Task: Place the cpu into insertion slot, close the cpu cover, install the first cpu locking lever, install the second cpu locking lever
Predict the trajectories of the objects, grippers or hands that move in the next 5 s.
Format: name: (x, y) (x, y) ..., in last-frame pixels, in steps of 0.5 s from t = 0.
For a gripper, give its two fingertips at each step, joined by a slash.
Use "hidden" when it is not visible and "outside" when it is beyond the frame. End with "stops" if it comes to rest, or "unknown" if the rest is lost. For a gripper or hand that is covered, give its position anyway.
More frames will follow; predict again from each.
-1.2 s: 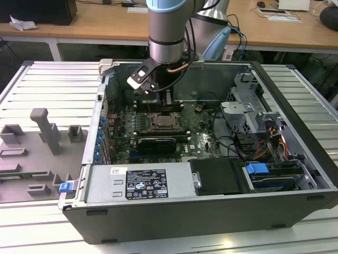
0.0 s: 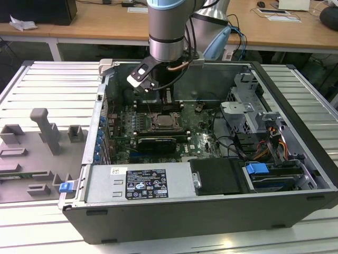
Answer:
gripper: (166, 114)/(166, 114) (166, 111)/(166, 111) (166, 107)/(166, 107) (166, 103)/(166, 103) stops

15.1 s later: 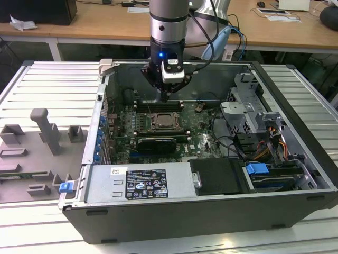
gripper: (165, 101)/(165, 101) (164, 101)/(164, 101) (164, 101)/(164, 101) (164, 101)/(164, 101) (163, 101)/(163, 101) (162, 101)/(162, 101) (157, 101)/(157, 101) (154, 101)/(154, 101) (152, 101)/(151, 101) (150, 101)/(150, 101) (148, 101)/(148, 101)

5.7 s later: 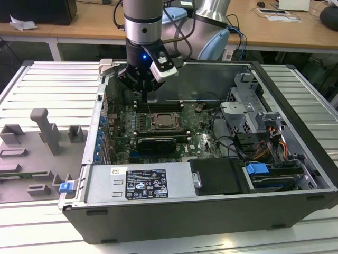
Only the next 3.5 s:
metal cpu locking lever: (148, 106) (148, 106) (148, 106) (148, 106) (149, 106) (153, 107) (157, 108) (161, 108)
gripper: (144, 102)/(144, 102) (142, 103)/(142, 103) (141, 102)/(141, 102) (141, 101)/(141, 101) (144, 100)/(144, 100) (148, 100)/(148, 100) (156, 101)/(156, 101) (161, 101)/(160, 101)

